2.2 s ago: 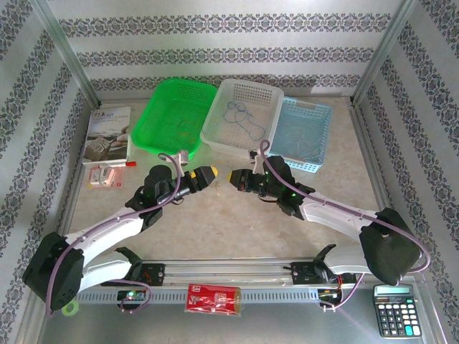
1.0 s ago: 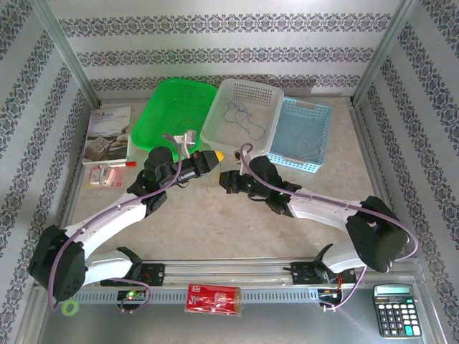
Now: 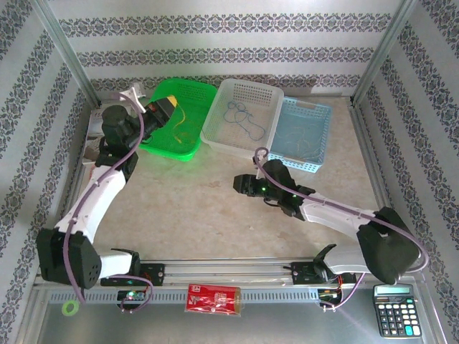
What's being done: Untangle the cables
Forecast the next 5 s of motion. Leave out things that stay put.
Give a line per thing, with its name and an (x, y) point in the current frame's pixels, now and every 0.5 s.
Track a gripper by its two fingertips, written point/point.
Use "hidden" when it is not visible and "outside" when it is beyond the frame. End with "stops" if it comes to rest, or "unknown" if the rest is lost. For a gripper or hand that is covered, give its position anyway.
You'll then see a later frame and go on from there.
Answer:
yellow cable: (179, 123) (176, 123) (183, 130) (190, 136) hidden hidden hidden (203, 145) stops
green plastic basket: (174, 118) (174, 118) (174, 118) (174, 119) (185, 126) (189, 129) stops
white plastic basket: (242, 118) (242, 118) (242, 118) (242, 118) (253, 119) (257, 120) stops
light blue plastic basket: (301, 134) (301, 134) (301, 134) (301, 134) (312, 135) (316, 134) stops
robot's left gripper: (174, 100)/(174, 100) (173, 107)/(173, 107) (172, 119)/(185, 113) (190, 136)/(201, 130) (217, 142)/(225, 136) (209, 133)/(220, 131) (209, 140)/(220, 140) (215, 138)/(222, 137) (219, 135)/(220, 135) (204, 126)/(204, 126) (185, 133)/(191, 131)
robot's right gripper: (234, 181)/(242, 182) (250, 182)/(261, 183) (256, 187)/(269, 186) (256, 189)/(268, 189) (256, 189)/(269, 188) (256, 189)/(269, 189) (256, 189)/(269, 189) (257, 191)/(270, 190) (257, 191)/(270, 190) (257, 191)/(270, 191) (251, 190)/(263, 190)

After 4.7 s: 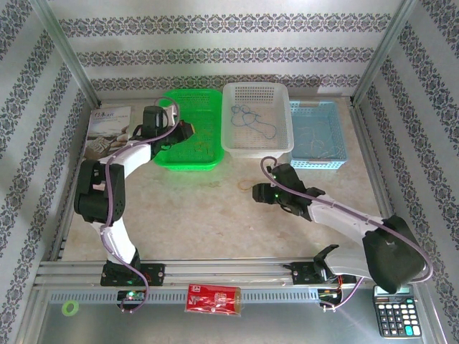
yellow cable: (246, 185) (246, 185) (250, 186) (248, 185) (233, 183) (229, 184) (225, 183) (221, 183) (217, 184) (204, 162) (192, 141)
robot's left gripper: (193, 129)/(193, 129) (184, 131)/(193, 129) (195, 148)/(205, 146) (201, 162)/(212, 160) (219, 168)/(231, 170) (215, 173)/(227, 176) (202, 171)/(213, 174) (203, 171)/(209, 172) (201, 155)/(201, 155) (189, 119)/(190, 119) (178, 107)/(178, 107)
robot's right gripper: (256, 191)/(268, 191) (249, 190)/(261, 191) (251, 186)/(254, 186) (250, 181)/(250, 181) (239, 181)/(239, 181) (234, 181)/(234, 181) (233, 180)/(233, 180) (231, 182)/(231, 181) (230, 181)/(230, 181) (217, 187)/(223, 186) (237, 184)/(250, 183)

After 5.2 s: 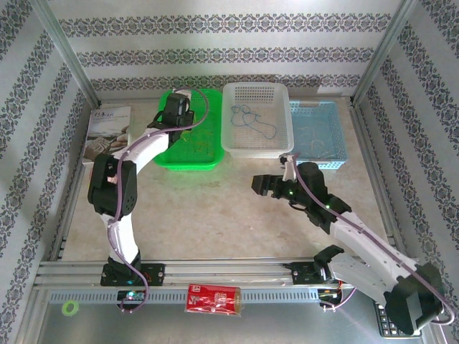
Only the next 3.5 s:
robot's left gripper: (181, 112)/(181, 112) (171, 104)/(195, 109) (157, 120)/(183, 120) (134, 153)/(162, 154) (132, 170)/(158, 169) (135, 164)/(160, 165) (134, 160)/(159, 160) (135, 160)/(159, 160)
robot's right gripper: (251, 179)/(267, 179) (273, 175)/(295, 178) (292, 163)/(318, 168) (292, 159)/(320, 159) (299, 168)/(324, 168) (298, 164)/(322, 164) (296, 158)/(320, 158) (298, 156)/(322, 157)

